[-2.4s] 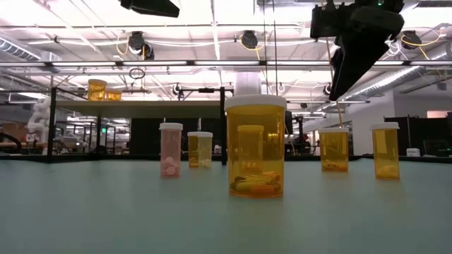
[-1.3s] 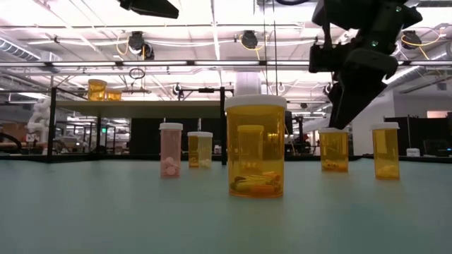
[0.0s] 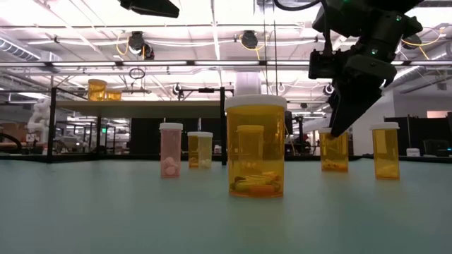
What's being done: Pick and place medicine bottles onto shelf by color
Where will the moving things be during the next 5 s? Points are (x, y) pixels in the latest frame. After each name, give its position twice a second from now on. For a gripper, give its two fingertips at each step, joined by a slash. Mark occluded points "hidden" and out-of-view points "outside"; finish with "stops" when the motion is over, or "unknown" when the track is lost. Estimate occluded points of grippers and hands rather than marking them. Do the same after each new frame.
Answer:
amber pill bottle with white cap: (334, 150) (331, 148) (322, 133) (292, 88) (270, 54) (265, 41) (264, 36) (265, 31) (264, 12) (264, 1) hidden
robot's left gripper: (180, 15)/(181, 12) (180, 15)/(181, 12) (183, 7)/(185, 2) (217, 22)/(214, 5) (248, 53)/(252, 42) (251, 56)/(254, 47) (251, 55)/(254, 49) (252, 55)/(255, 48) (255, 32)/(259, 23) (260, 5)/outside outside
robot's right gripper: (332, 134)/(329, 137) (329, 133)/(327, 136) (323, 118)/(318, 125) (296, 67)/(290, 77) (277, 40)/(274, 50) (268, 21)/(266, 33) (268, 21)/(266, 33) (270, 16)/(266, 33) (272, 24)/(268, 41) outside/(272, 16) outside

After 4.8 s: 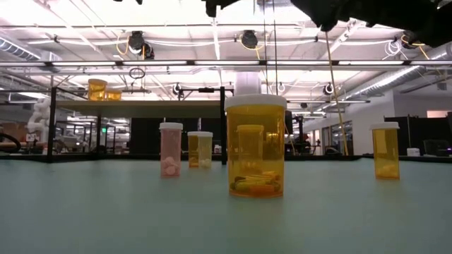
amber pill bottle with white cap: hidden hidden (284, 0) (284, 0) (285, 0) (285, 0) (285, 0) (285, 0) (282, 5) (274, 40) (273, 52)
robot's left gripper: outside outside (283, 9)/outside (284, 9)/outside (284, 11)/outside (285, 12)/outside (285, 12)/outside (287, 10)/outside (255, 14)/outside (233, 1)/outside (262, 39)/(266, 18)
robot's right gripper: outside outside outside outside/(283, 7) outside/(275, 3) outside outside outside (272, 4)/(269, 17) (266, 51)/(264, 64) (268, 56)/(266, 69)

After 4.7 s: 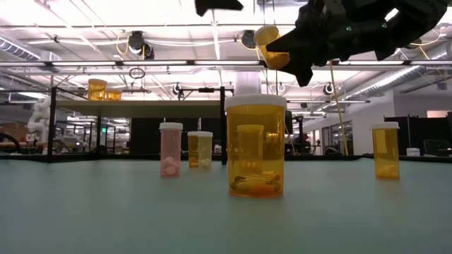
amber pill bottle with white cap: (272, 47) (273, 54) (273, 54) (273, 54) (273, 55) (273, 55) (273, 55) (266, 56) (247, 55) (229, 55) (206, 60)
robot's left gripper: (244, 12)/outside (263, 29)/(269, 6) (257, 54)/(259, 32) (268, 60)/(273, 39) (270, 54)/(273, 39) (270, 54)/(273, 39) (270, 53)/(273, 39) (270, 54)/(272, 40) (259, 52)/(260, 38) (238, 50)/(240, 39) (205, 56)/(209, 49)
robot's right gripper: (266, 49)/(264, 63) (269, 58)/(266, 70) (268, 57)/(266, 69) (269, 59)/(266, 70) (269, 59)/(266, 70) (269, 59)/(266, 70) (269, 59)/(266, 70) (269, 50)/(265, 68) (282, 55)/(282, 72) (299, 56)/(299, 70) (301, 58)/(300, 72)

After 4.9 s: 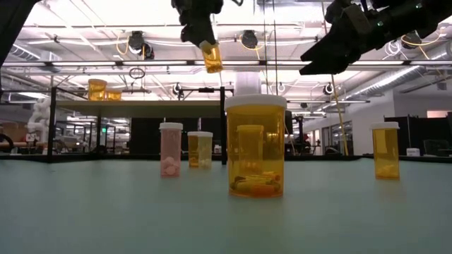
amber pill bottle with white cap: (211, 56) (184, 72) (165, 78) (155, 82) (145, 91) (139, 95) (134, 97) stops
robot's left gripper: (211, 54)/(214, 45) (184, 70)/(189, 66) (163, 76)/(169, 74) (153, 79)/(160, 77) (146, 92)/(153, 91) (133, 88)/(140, 86) (132, 95)/(139, 93) (133, 95)/(141, 93) (130, 89)/(142, 88) (137, 42)/(147, 37) (145, 6)/outside
robot's right gripper: (301, 58)/(300, 72) (301, 58)/(300, 72) (301, 58)/(300, 72) (303, 63)/(303, 77) (308, 70)/(308, 85) (302, 60)/(302, 75) (299, 53)/(298, 67) (299, 53)/(298, 68) (299, 53)/(298, 68) (299, 53)/(298, 68) (302, 52)/(297, 72)

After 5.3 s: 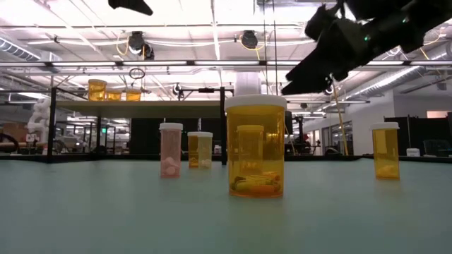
robot's left gripper: (155, 15)/outside (176, 5)/outside (178, 31)/(179, 15) (179, 32)/(181, 17) (179, 31)/(181, 17) (179, 31)/(182, 16) (179, 31)/(182, 16) (180, 29)/(183, 13) (183, 23)/(186, 6) stops
robot's right gripper: (285, 78)/(282, 92) (274, 116)/(268, 126) (274, 136)/(263, 149) (252, 164)/(240, 171) (252, 170)/(241, 171) (265, 186)/(256, 185) (275, 184)/(259, 179) (270, 176)/(256, 172) (262, 175)/(249, 171) (257, 190)/(246, 185) (253, 188)/(246, 184)

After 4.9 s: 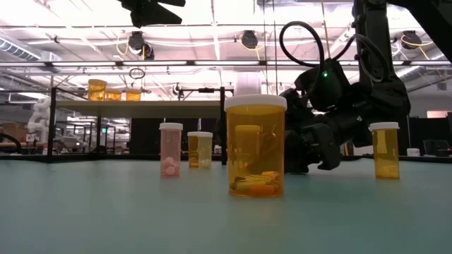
amber pill bottle with white cap: (247, 149) (248, 148) (249, 126) (260, 105) (262, 106) (261, 106) (261, 106) (261, 106) (261, 106) (261, 106) (256, 103)
robot's left gripper: (184, 21)/(186, 4) (190, 28)/(194, 13) (206, 25)/(208, 14) (232, 51)/(230, 36) (248, 79)/(251, 68) (259, 91)/(265, 81) (261, 95)/(269, 86) (263, 100)/(271, 92) (260, 101)/(265, 96) (260, 101)/(265, 96) (255, 99)/(260, 93)
robot's right gripper: (254, 188)/(247, 185) (250, 175)/(244, 174) (254, 144)/(250, 146) (263, 120)/(259, 125) (265, 124)/(261, 128) (263, 123)/(259, 126) (262, 122)/(258, 125) (262, 122)/(259, 126) (262, 122)/(259, 125) (262, 122)/(259, 125) (265, 123)/(259, 129)

